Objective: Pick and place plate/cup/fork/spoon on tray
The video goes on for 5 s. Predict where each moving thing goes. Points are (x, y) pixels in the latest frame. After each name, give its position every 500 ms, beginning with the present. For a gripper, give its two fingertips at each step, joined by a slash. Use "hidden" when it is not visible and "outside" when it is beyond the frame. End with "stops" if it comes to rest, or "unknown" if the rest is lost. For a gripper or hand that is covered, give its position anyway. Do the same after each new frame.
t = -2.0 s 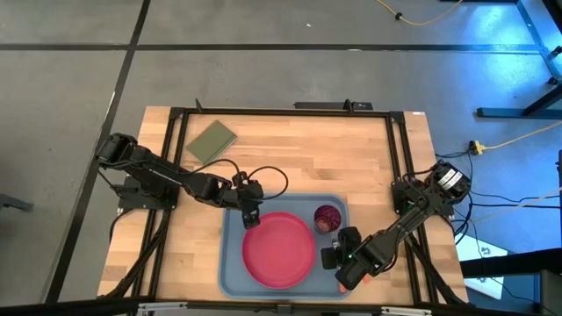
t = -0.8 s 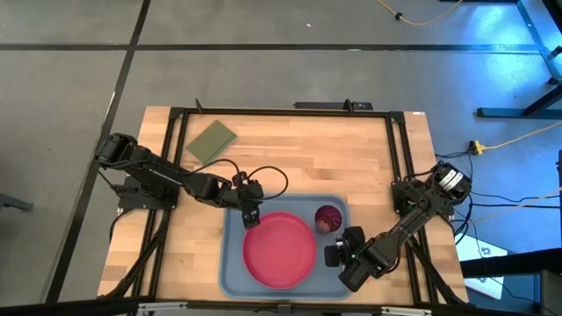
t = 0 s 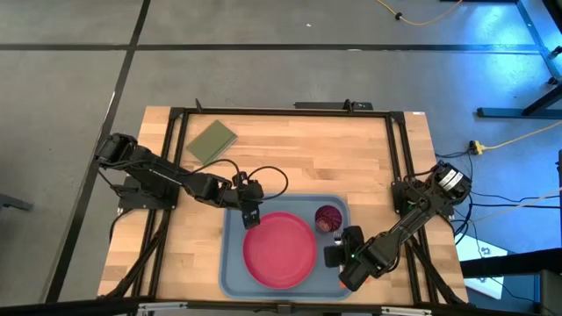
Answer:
robot's left gripper: (262, 199)/(263, 202) (262, 199)/(263, 202) (258, 201)/(259, 204) (243, 199)/(244, 202) stops
robot's right gripper: (338, 254)/(344, 253) (338, 250)/(343, 247) (327, 230)/(331, 225) (328, 249)/(331, 243) (328, 247)/(331, 242) (326, 235)/(330, 230) (326, 232)/(330, 226) (357, 247)/(363, 244) (361, 260)/(367, 259) (360, 258)/(366, 257) (359, 257)/(363, 256)

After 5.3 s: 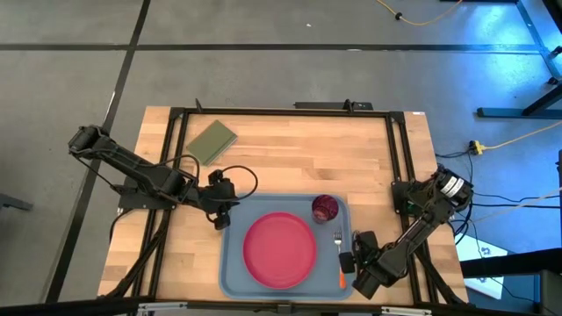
spoon with orange handle: (361, 257) (358, 253) (342, 256) (332, 258) (332, 258) (332, 257) (332, 256) (331, 257) (329, 258) stops
robot's right gripper: (360, 255)/(361, 255) (366, 245)/(367, 245) (336, 259)/(336, 259) (330, 259)/(331, 259) (329, 259)/(331, 259) (329, 257)/(330, 257) (329, 256)/(331, 256) (328, 256)/(329, 256) (328, 257)/(329, 257) (327, 257)/(331, 257) (323, 247)/(327, 246)

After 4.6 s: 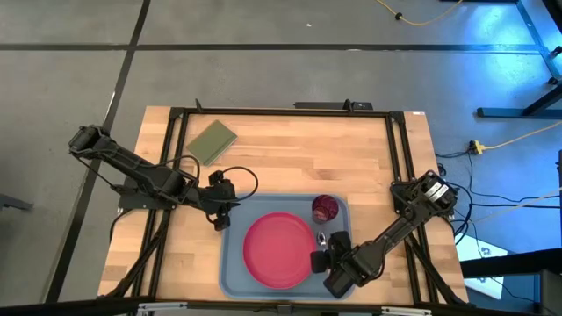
robot's right gripper: (327, 256)/(331, 256) (322, 244)/(326, 243) (322, 240)/(324, 239) (319, 238)/(321, 238) (321, 241)/(323, 241) (322, 240)/(325, 239) (323, 240)/(326, 240) (320, 231)/(323, 229) (316, 238)/(322, 227) (318, 228)/(321, 218) (315, 224)/(317, 214)

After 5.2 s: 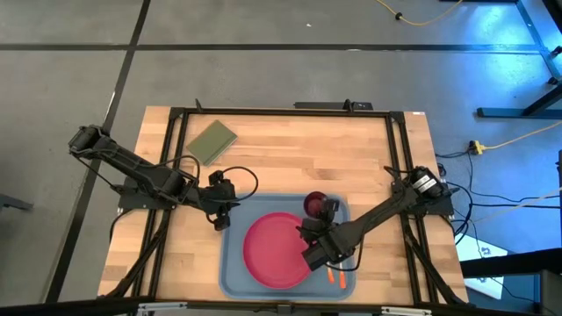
robot's right gripper: (315, 223)/(317, 214) (314, 221)/(315, 219) (316, 225)/(317, 222) (316, 225)/(318, 220) (316, 225)/(319, 218) (318, 256)/(325, 250) (324, 262)/(328, 260) (322, 258)/(322, 258) (325, 254)/(325, 254) (327, 256)/(327, 256) (328, 251)/(329, 251)

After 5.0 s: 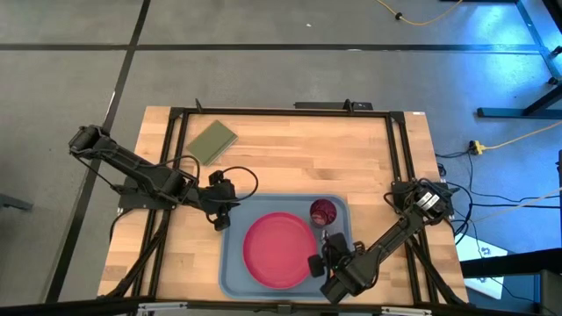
robot's right gripper: (328, 251)/(329, 251) (330, 268)/(330, 268) (332, 275)/(332, 275) (331, 278)/(331, 278) (333, 276)/(333, 276) (333, 281)/(333, 281) (333, 280)/(333, 280) (330, 256)/(332, 255) (309, 271)/(310, 268) (297, 271)/(298, 269) (297, 288)/(296, 286)

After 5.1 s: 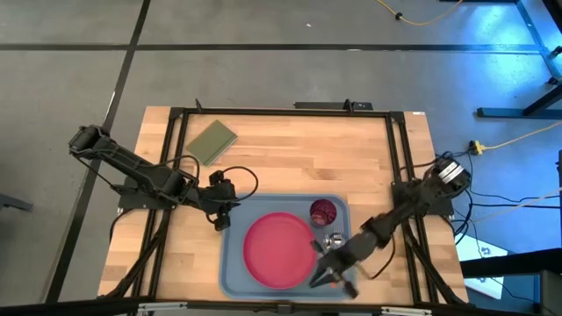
robot's right gripper: (308, 289)/(306, 286) (341, 249)/(339, 247) (346, 225)/(345, 223) (349, 211)/(348, 209) (357, 199)/(356, 197) (355, 194)/(354, 192) stops

